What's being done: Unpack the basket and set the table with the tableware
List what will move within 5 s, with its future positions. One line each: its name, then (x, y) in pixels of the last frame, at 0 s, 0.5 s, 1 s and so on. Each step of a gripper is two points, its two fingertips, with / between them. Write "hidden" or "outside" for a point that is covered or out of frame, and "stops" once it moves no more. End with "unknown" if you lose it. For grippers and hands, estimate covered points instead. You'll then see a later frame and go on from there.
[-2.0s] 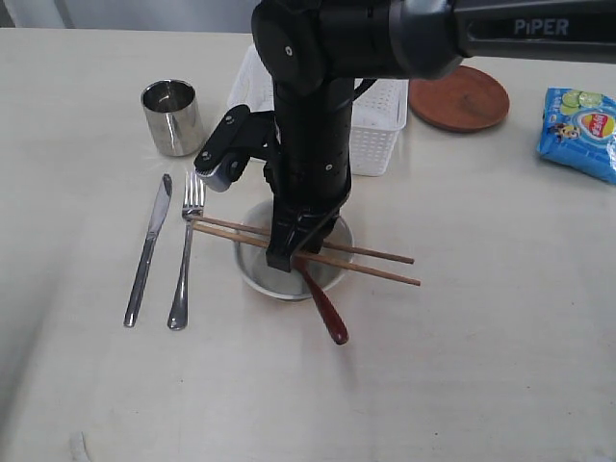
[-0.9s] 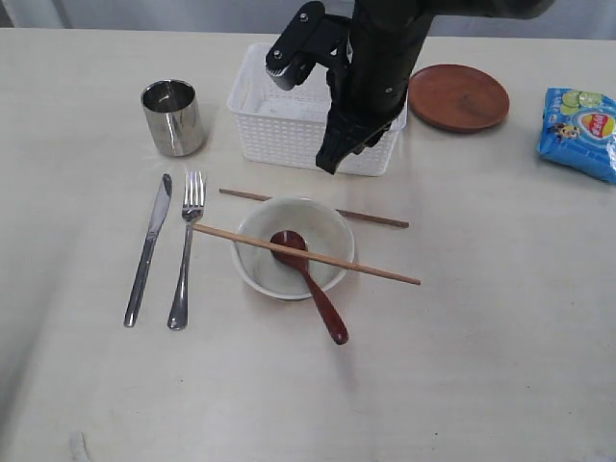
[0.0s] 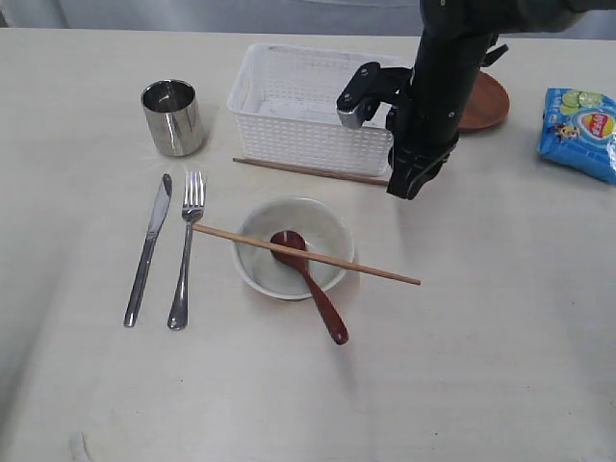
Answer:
wooden chopstick: (322, 175) (322, 174) (324, 172) (326, 141) (296, 178) (295, 215) (310, 239) (311, 236) (306, 232) (302, 230) (301, 235)
white plastic basket: (319, 110) (317, 106) (316, 103) (333, 85) stops
robot's right gripper: (403, 195)/(410, 180) (389, 198)/(399, 173) (395, 193)/(397, 188) (402, 150)/(404, 146) (377, 210)/(378, 205) (402, 241)/(403, 236) (406, 261)/(406, 256) (404, 256)/(404, 251) (397, 256)/(398, 251) (390, 255)/(391, 250) (391, 258)/(392, 253)

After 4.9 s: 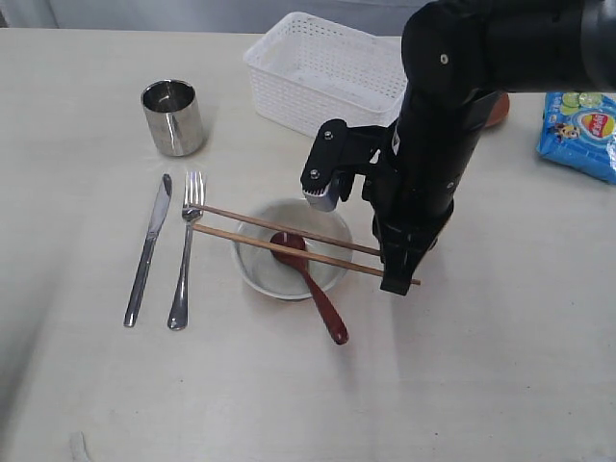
wooden chopstick: (301, 233) (299, 246) stops
robot's right gripper: (391, 258)/(392, 253) (389, 265)/(393, 245) (401, 210)/(409, 189) (434, 191)/(448, 174) (492, 309)/(493, 309) (436, 298)/(436, 298) (429, 290)/(429, 290) (437, 292)/(437, 292) (427, 304)/(427, 304) (426, 303)/(426, 303) (440, 298)/(440, 298)

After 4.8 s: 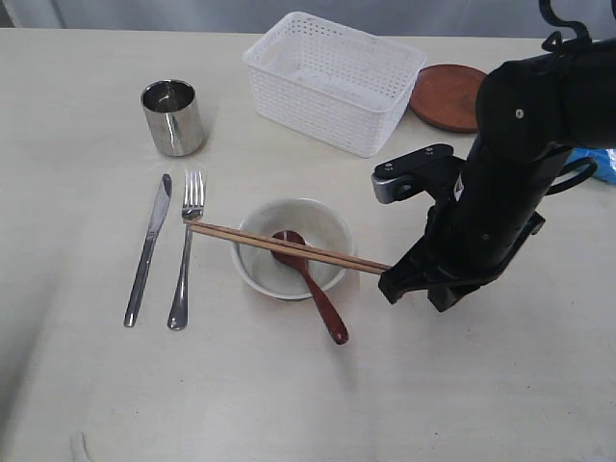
blue chip bag: (584, 134) (584, 134) (584, 134) (584, 134) (584, 134) (584, 134) (586, 134) (579, 131) (545, 76) (470, 18) (472, 58)
robot's right gripper: (436, 301)/(436, 301) (432, 295)/(432, 295) (417, 289)/(417, 289) (461, 276)/(461, 276) (571, 99)/(571, 99) outside (614, 146)/outside (612, 163)/(613, 164) outside outside (506, 71)/(506, 71)

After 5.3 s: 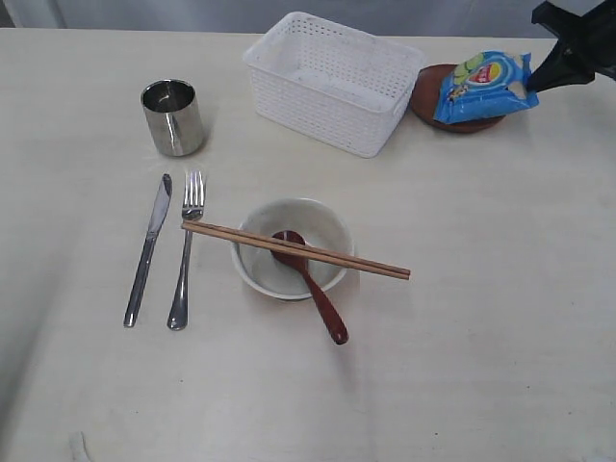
white plastic basket: (333, 85) (333, 85) (333, 85) (333, 85) (333, 85) (331, 83) (384, 79) (556, 76) (566, 79) (484, 78) (418, 89)
blue chip bag: (485, 88) (471, 83) (470, 84) (475, 85) (475, 86) (475, 86) (475, 86) (475, 86) (461, 84) (383, 83) (309, 90)
brown wooden plate: (458, 98) (458, 98) (458, 98) (458, 98) (458, 98) (458, 98) (456, 98) (456, 98) (446, 98) (374, 100) (303, 112)
robot's right gripper: (526, 85)/(526, 85) (498, 90)/(498, 90) (509, 74)/(515, 77) (495, 62)/(517, 75) outside (343, 38)/(373, 25) (366, 10)/(367, 10) outside outside (509, 74)/(510, 73) (449, 82)/(451, 81)

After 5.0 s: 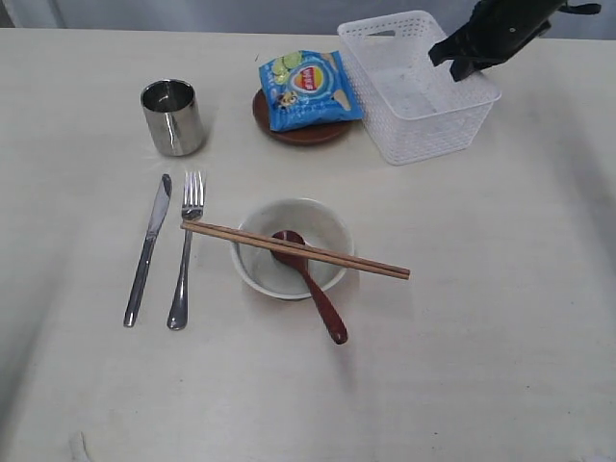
white plastic basket: (418, 89) (416, 102) (435, 103) (431, 104) (425, 105) (420, 106) stops
blue chip bag: (309, 90) (286, 95) stops
brown wooden plate: (303, 112) (280, 118) stops
robot's right gripper: (449, 82)/(451, 81) (483, 97)/(485, 97) (486, 112)/(488, 111) (473, 111)/(475, 111) (465, 108)/(467, 108) outside outside outside outside outside outside

